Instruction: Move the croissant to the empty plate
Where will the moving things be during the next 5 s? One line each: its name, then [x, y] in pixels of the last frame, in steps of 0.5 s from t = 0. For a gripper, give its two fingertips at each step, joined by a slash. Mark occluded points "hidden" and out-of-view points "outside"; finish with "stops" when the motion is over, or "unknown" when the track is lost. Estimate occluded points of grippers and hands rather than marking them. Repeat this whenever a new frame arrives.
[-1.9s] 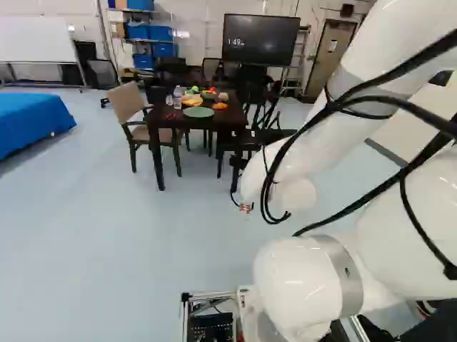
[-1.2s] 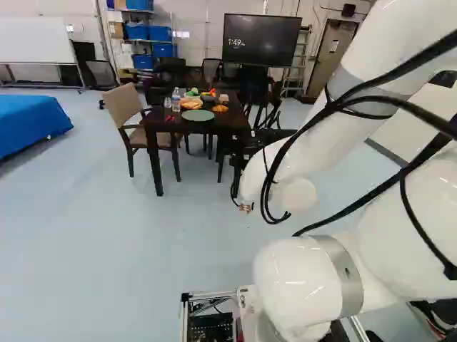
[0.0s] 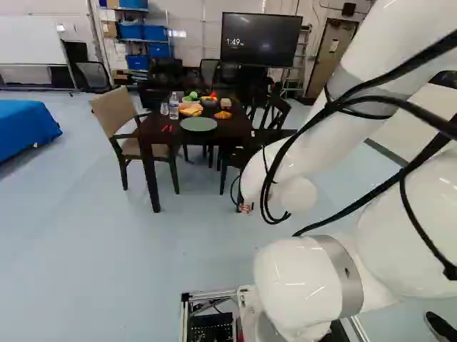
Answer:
golden croissant: [223, 115] [225, 117] [228, 121] [230, 125] [228, 129] [229, 133] [231, 137] [231, 140] [232, 142] [232, 145] [233, 148]

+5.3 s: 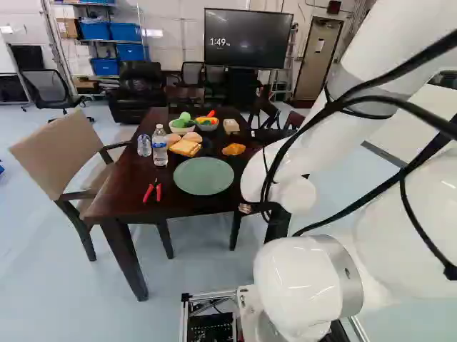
robot's right gripper: [236, 157]/[267, 157] [236, 157]/[267, 157] [236, 157]/[267, 157] [234, 143]/[265, 143] [229, 132]/[259, 132] [226, 129]/[254, 129] [225, 131]/[252, 131] [225, 134]/[251, 134] [225, 136]/[251, 136] [226, 138]/[252, 138] [226, 144]/[252, 143]

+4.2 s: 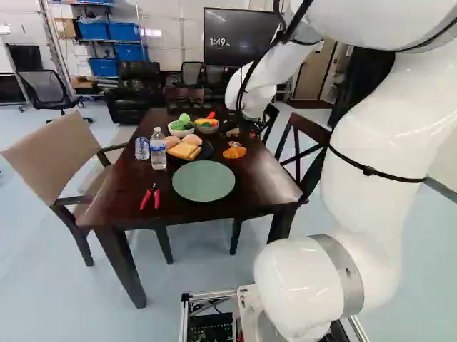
robot's right gripper: [225, 137]/[251, 137] [226, 140]/[252, 139] [226, 145]/[252, 145] [225, 142]/[250, 142] [225, 140]/[251, 143] [226, 138]/[250, 146] [227, 140]/[250, 151] [230, 141]/[249, 155] [232, 140]/[246, 156] [235, 139]/[242, 157] [235, 142]/[242, 159]

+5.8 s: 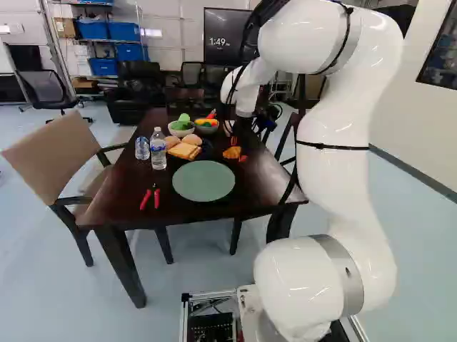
golden croissant: [234, 152] [234, 152] [234, 153] [234, 152] [234, 151] [234, 149] [231, 146] [226, 142] [218, 146] [216, 153] [215, 161]
robot's right gripper: [234, 146]/[242, 163] [235, 149]/[240, 163] [235, 152]/[239, 162] [235, 152]/[239, 162] [235, 152]/[239, 162] [236, 148]/[240, 158] [236, 142]/[240, 152] [228, 139]/[232, 149] [220, 143]/[225, 154] [216, 149]/[222, 160] [216, 155]/[223, 167]

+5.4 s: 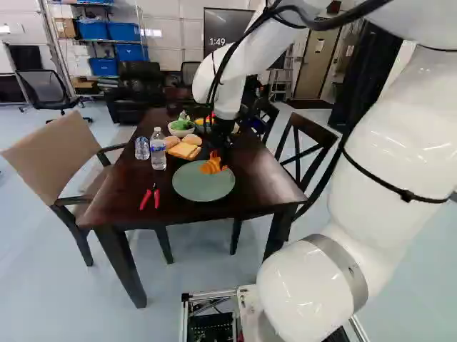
golden croissant: [214, 167] [214, 173] [215, 175] [215, 175] [215, 175] [215, 175] [215, 175] [215, 174] [214, 165] [214, 157] [213, 149]
robot's right gripper: [215, 162]/[222, 174] [214, 168]/[222, 180] [212, 160]/[226, 181] [216, 152]/[230, 175] [229, 148]/[242, 172] [243, 149]/[254, 174] [254, 153]/[264, 180] stops

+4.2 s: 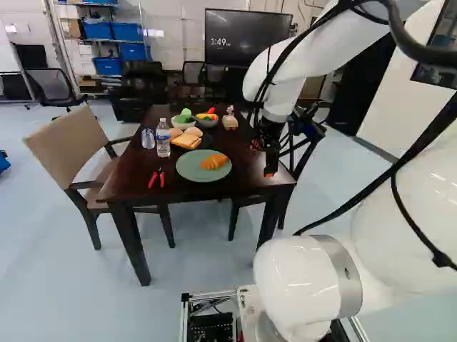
golden croissant: [214, 162] [213, 154] [213, 146] [212, 141] stops
robot's right gripper: [254, 153]/[264, 180] [254, 153]/[264, 180] [254, 153]/[264, 180] [254, 153]/[264, 180] [254, 153]/[264, 180] [252, 153]/[264, 180] [248, 153]/[263, 180] [244, 152]/[263, 178] [240, 153]/[264, 174] [237, 154]/[264, 168] [236, 155]/[265, 163]

